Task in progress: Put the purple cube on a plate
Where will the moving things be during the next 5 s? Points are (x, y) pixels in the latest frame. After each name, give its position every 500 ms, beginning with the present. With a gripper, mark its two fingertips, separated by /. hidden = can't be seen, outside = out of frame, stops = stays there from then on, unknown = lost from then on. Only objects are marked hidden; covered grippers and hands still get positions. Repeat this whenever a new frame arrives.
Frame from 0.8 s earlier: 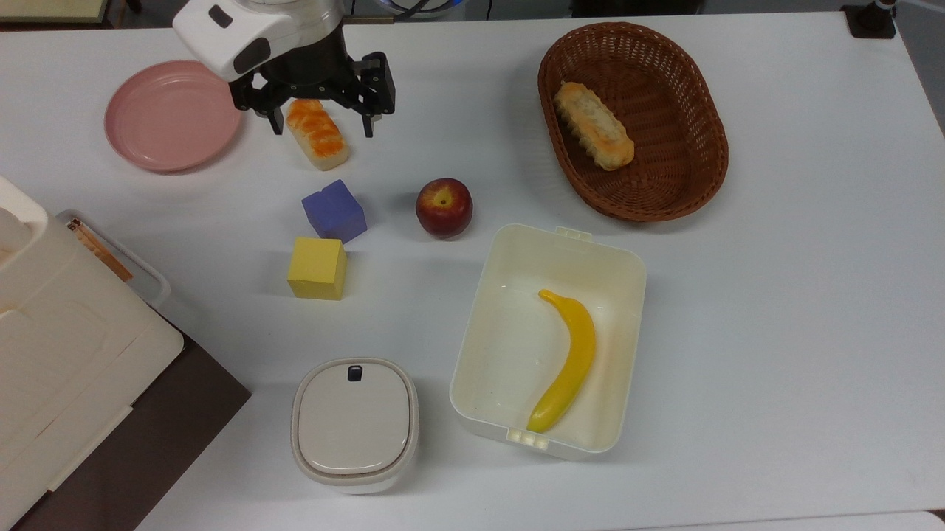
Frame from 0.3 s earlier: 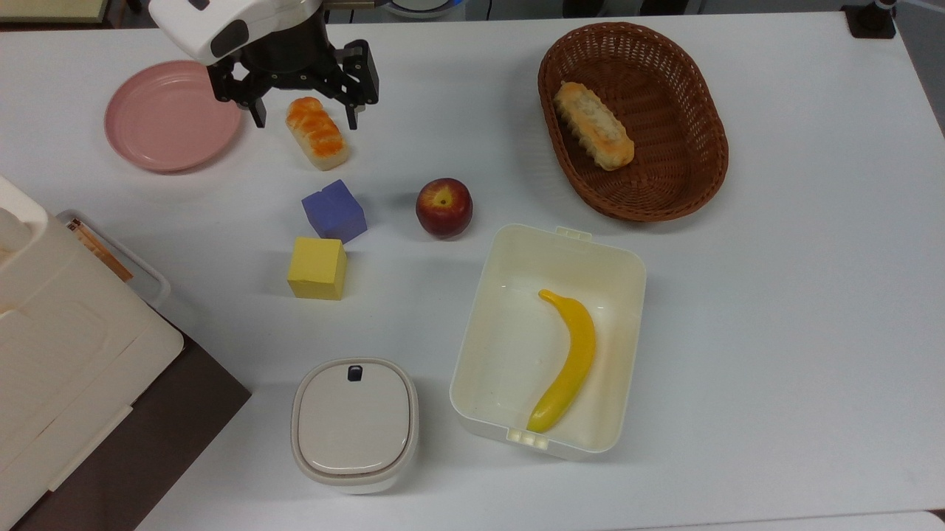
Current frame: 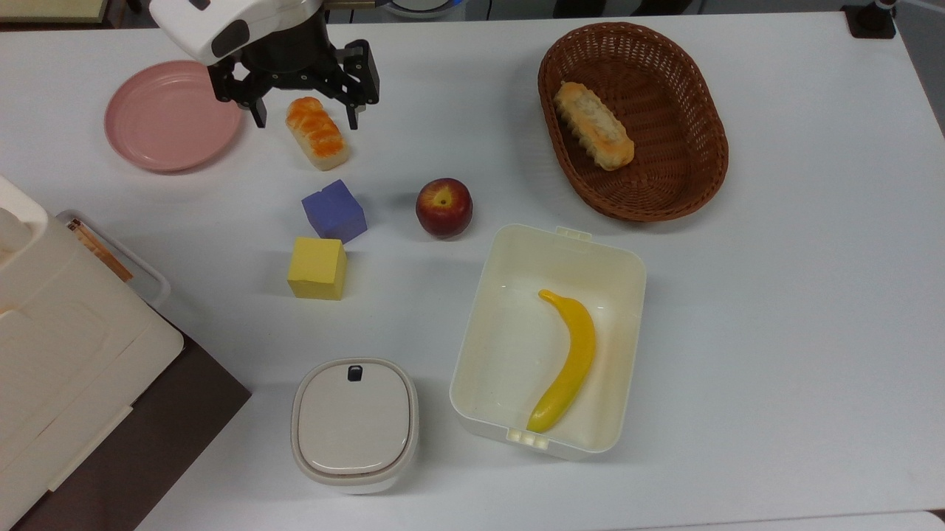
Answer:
gripper: (266, 119)/(349, 121) (249, 122)/(331, 120) (249, 142)/(325, 136) (267, 171)/(336, 158) (293, 193)/(354, 171) (301, 205)/(358, 183) (323, 206)/(357, 192) (321, 161)/(322, 160) (289, 153)/(318, 143) (300, 188)/(363, 175) (314, 210)/(372, 205)

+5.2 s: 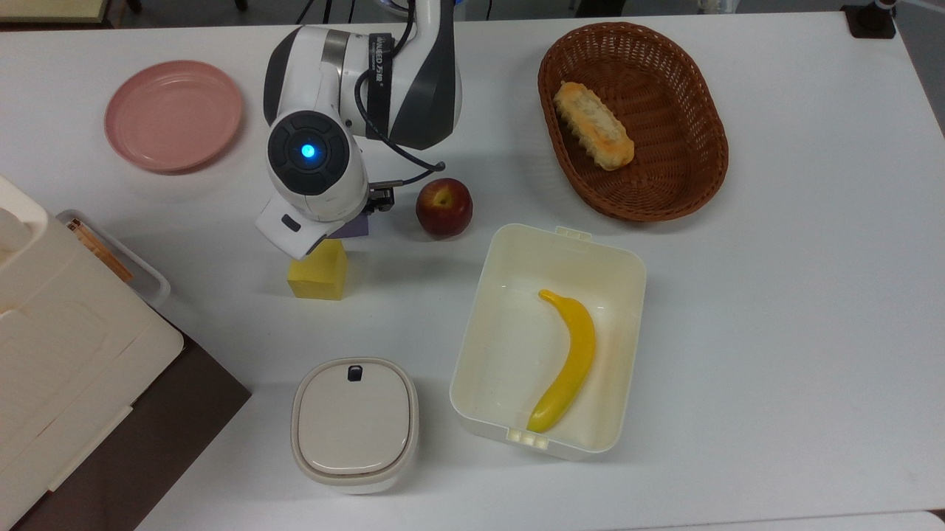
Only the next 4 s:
purple cube: (344, 208) (327, 205) (251, 152) (191, 125) (175, 113) (184, 116) stops
gripper: (321, 211)/(367, 207) (308, 205)/(347, 203) (227, 151)/(268, 145) (170, 125)/(209, 117) (146, 115)/(197, 105) (139, 118)/(203, 104) (191, 135)/(261, 126) (262, 135)/(338, 130) (299, 138)/(377, 139)

